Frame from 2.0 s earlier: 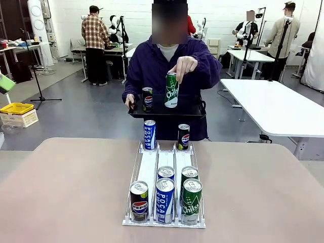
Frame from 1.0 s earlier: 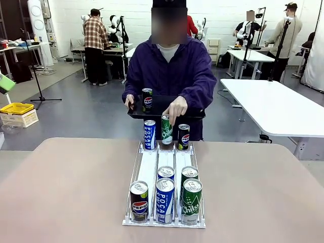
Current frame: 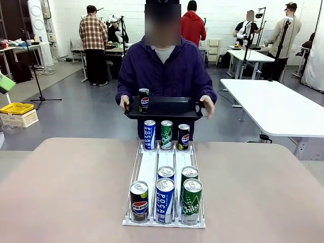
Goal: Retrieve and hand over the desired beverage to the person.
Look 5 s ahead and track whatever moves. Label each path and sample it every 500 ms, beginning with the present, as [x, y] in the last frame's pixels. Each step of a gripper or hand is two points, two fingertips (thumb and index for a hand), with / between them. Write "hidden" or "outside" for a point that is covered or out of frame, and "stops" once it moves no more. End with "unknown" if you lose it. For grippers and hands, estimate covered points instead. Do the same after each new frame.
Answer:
black Pepsi can: [144, 101] [144, 100] [143, 100] [146, 96] stops
black serving tray: [164, 108] [163, 108] [163, 108] [164, 103] stops
hand on the left: [128, 104]/[125, 110] [128, 103]/[125, 109] [128, 103]/[125, 109] [131, 98]/[127, 105] [133, 97]/[128, 103] stops
hand on the right: [200, 100]/[209, 118] [199, 100]/[205, 114] [198, 100]/[201, 111] [202, 97]/[205, 106] [205, 95]/[208, 104] outside outside outside outside outside outside
robot's right gripper: outside [294, 114]/[268, 114] [244, 138]/[213, 139] [233, 140]/[203, 140] [234, 138]/[204, 139] [216, 159]/[185, 161] [206, 172]/[176, 173] [209, 181]/[178, 181] [213, 184]/[182, 184] [212, 189]/[181, 189] [204, 193]/[188, 193]

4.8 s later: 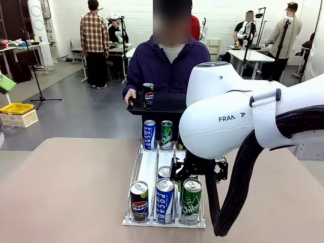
green Chilsung can: [191, 201] [192, 201] [192, 201] [194, 192] [202, 162] [199, 131] [196, 128] [196, 128] [196, 128] [196, 128] [193, 117]
green Chilsung can: [189, 187] [189, 187] [189, 187] [189, 190] [190, 201] stops
black Pepsi can: [148, 96] [148, 96] [148, 96] [148, 96] [146, 95] [141, 99] [136, 111] [134, 116] [134, 118] [134, 118] [137, 117]
black serving tray: [166, 104] [166, 104] [166, 104] [166, 104] [165, 104] [164, 109] [163, 124] [163, 127] [163, 129] stops
hand on the left: [135, 97]/[129, 105] [135, 97]/[129, 105] [133, 95]/[129, 104] [132, 94]/[129, 104] [130, 94]/[127, 104] [123, 97]/[121, 108] [115, 108]/[114, 121] [112, 112]/[113, 126] [110, 115]/[112, 128] [111, 115]/[112, 127] [113, 114]/[114, 127]
robot's right gripper: [212, 191]/[181, 190] [206, 192]/[184, 193] [204, 192]/[186, 194] [204, 187]/[185, 189] [219, 147]/[195, 150] [212, 113]/[189, 114] [210, 111]/[187, 112] [210, 111]/[187, 112] [210, 111]/[187, 112] [210, 111]/[187, 112] [208, 104]/[185, 104]

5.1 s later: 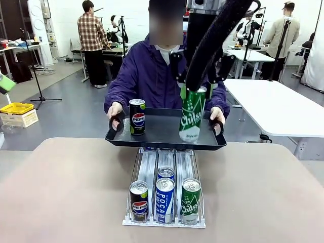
green Chilsung can: [192, 114] [189, 100] [182, 110] [179, 120] [178, 121] [178, 121] [177, 110] [176, 96] [189, 93] [211, 92] hidden
black Pepsi can: [137, 117] [137, 116] [136, 115] [136, 116] [136, 117] [136, 117] [138, 106] [141, 94] [159, 91] [187, 92] hidden
black serving tray: [166, 129] [165, 128] [164, 127] [164, 128] [164, 129] [164, 128] [164, 117] [163, 104] [175, 99] [196, 97] [224, 95]
hand on the left: [113, 114]/[115, 127] [113, 113]/[115, 126] [112, 112]/[114, 125] [112, 113]/[114, 126] [113, 114]/[114, 126] [114, 113]/[115, 126] [116, 104]/[117, 115] [119, 93]/[121, 102] [137, 92]/[140, 101] [165, 94]/[168, 103] [199, 96]/[201, 104]
hand on the right: [212, 118]/[217, 132] [212, 118]/[217, 131] [212, 117]/[216, 130] [212, 119]/[215, 131] [211, 120]/[215, 132] [211, 120]/[215, 131] [209, 109]/[212, 119] [204, 97]/[207, 105] [207, 92]/[210, 98] [216, 86]/[220, 92] outside
robot's right gripper: [206, 98]/[185, 98] [201, 87]/[182, 88] [191, 100]/[175, 99] [189, 111]/[174, 110] [190, 110]/[170, 110] [193, 108]/[167, 107] [202, 102]/[174, 101] [246, 125]/[214, 126] [247, 129]/[216, 130] stops

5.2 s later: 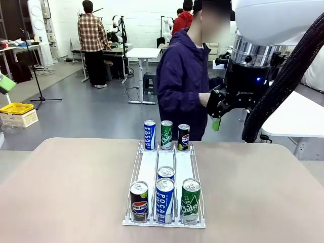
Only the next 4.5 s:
green Chilsung can: hidden hidden [273, 91] [282, 98] [287, 100] stops
black Pepsi can: hidden hidden [279, 99] [288, 107] [292, 109] stops
black serving tray: [237, 95] hidden [268, 103] [279, 109] [282, 110] stops
hand on the left: [214, 97]/[215, 104] outside [280, 110]/[278, 116] [290, 118]/[289, 126] [293, 120]/[292, 127] stops
robot's right gripper: [247, 128]/[216, 130] [247, 128]/[216, 130] [250, 100]/[226, 106] [294, 93]/[284, 88] [307, 103]/[297, 97] stops

